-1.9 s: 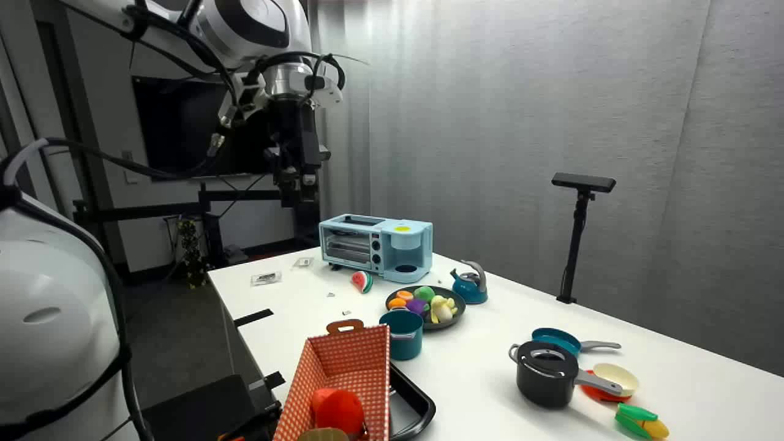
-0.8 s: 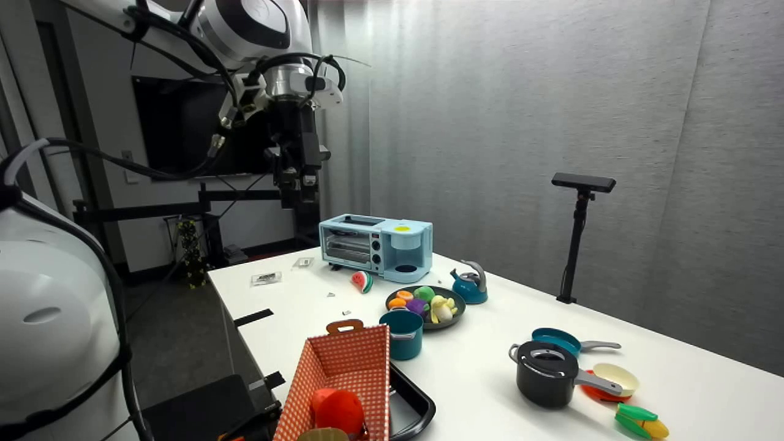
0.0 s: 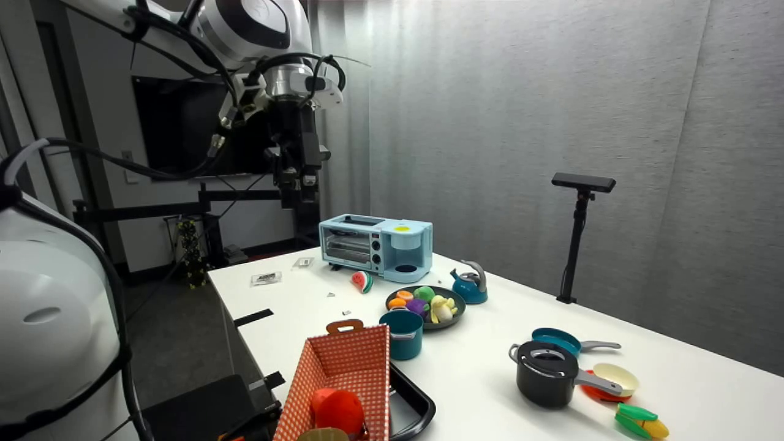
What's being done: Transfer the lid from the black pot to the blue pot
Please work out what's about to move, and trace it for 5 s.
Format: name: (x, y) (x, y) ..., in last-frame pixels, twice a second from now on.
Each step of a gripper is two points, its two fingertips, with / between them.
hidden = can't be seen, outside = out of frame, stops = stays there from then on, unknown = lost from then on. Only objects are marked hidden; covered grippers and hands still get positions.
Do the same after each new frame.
gripper: (310, 199)/(291, 207) (311, 205)/(293, 212) (321, 224)/(300, 227) (342, 247)/(323, 246) (356, 256)/(345, 251) (360, 255)/(359, 249) (359, 255)/(361, 249) (365, 266)/(366, 260) (391, 291)/(394, 286) (416, 292)/(422, 287) (424, 290)/(434, 283)

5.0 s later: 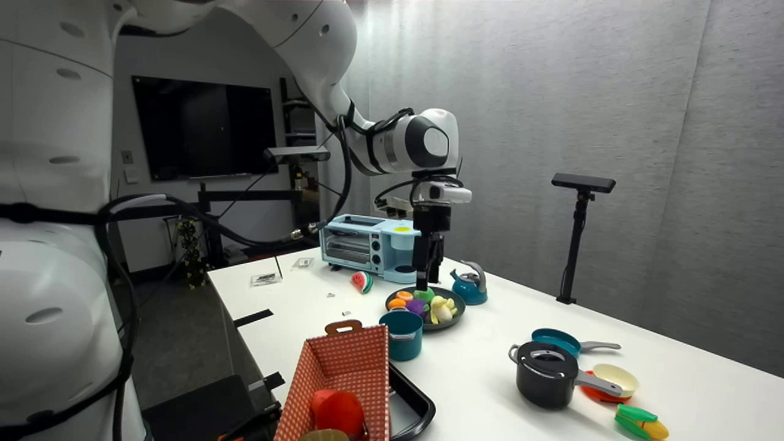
gripper: (424, 290)/(434, 283) (452, 306)/(464, 295) (452, 307)/(463, 297) (467, 323)/(476, 312) (508, 327)/(512, 312) (528, 331)/(532, 312) (532, 335)/(535, 316) (535, 351)/(538, 331) (543, 362)/(546, 341) (547, 366)/(550, 345) (551, 362)/(552, 348)

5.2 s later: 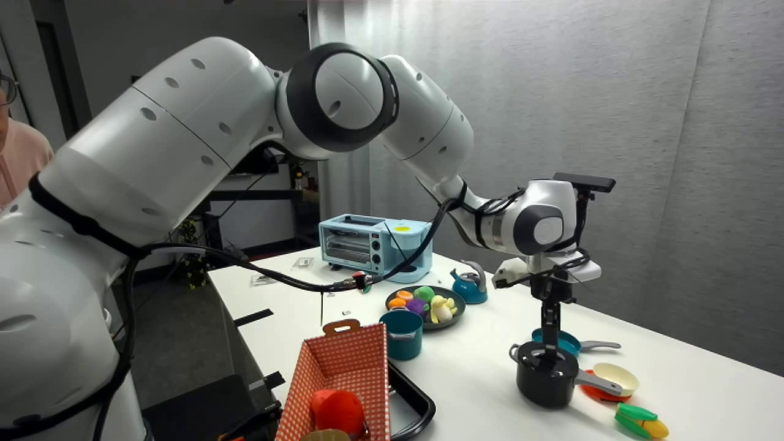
glass pot lid: (546, 359) (547, 357) (546, 354) (533, 334) (520, 315) (506, 297) (487, 288) (457, 297) (431, 293) (429, 291) (425, 286)
gripper: (552, 359)/(552, 350) (554, 358)/(554, 354) (553, 352)/(553, 349) (546, 325)/(546, 322) (531, 308)/(531, 305) (508, 294)/(508, 291) (494, 284)/(494, 282) (462, 295)/(461, 292) (436, 291)/(435, 289) (435, 289)/(433, 287) (431, 282)/(428, 280)

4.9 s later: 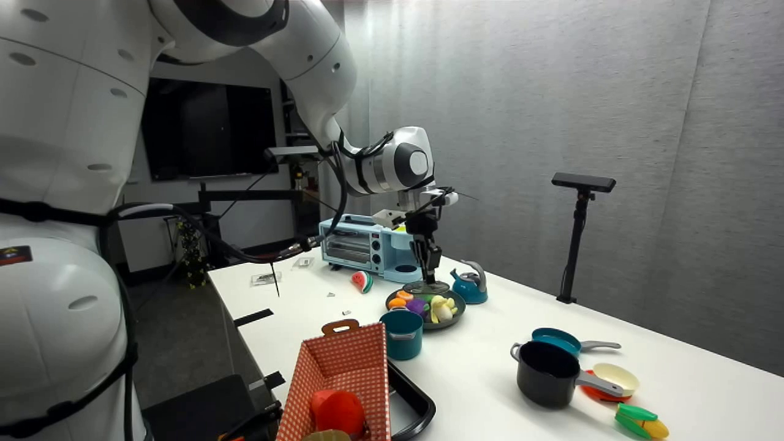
glass pot lid: (426, 287) (417, 280) (412, 278) (411, 270) (405, 263) (404, 273) (411, 291) (408, 300) (405, 309) (404, 315) (405, 317)
gripper: (432, 283)/(429, 281) (423, 277)/(420, 276) (416, 274)/(413, 273) (417, 266)/(414, 265) (411, 259)/(407, 258) (408, 268)/(404, 267) (418, 287)/(414, 286) (417, 293)/(412, 292) (413, 305)/(408, 304) (405, 312)/(401, 311) (405, 310)/(401, 309)

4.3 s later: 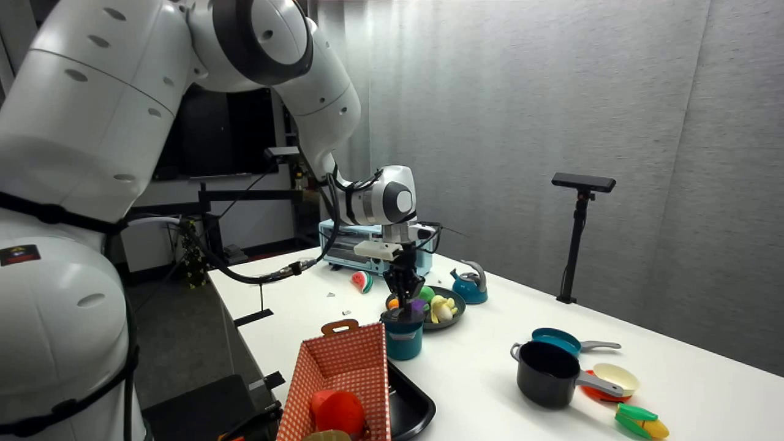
gripper: (408, 310)/(404, 309) (403, 312)/(399, 311) (409, 308)/(405, 307) (417, 306)/(405, 302) (425, 306)/(402, 299) (431, 303)/(407, 296) (447, 291)/(423, 284) (441, 303)/(419, 292) (427, 308)/(407, 295) (437, 315)/(410, 300) (450, 318)/(417, 303)

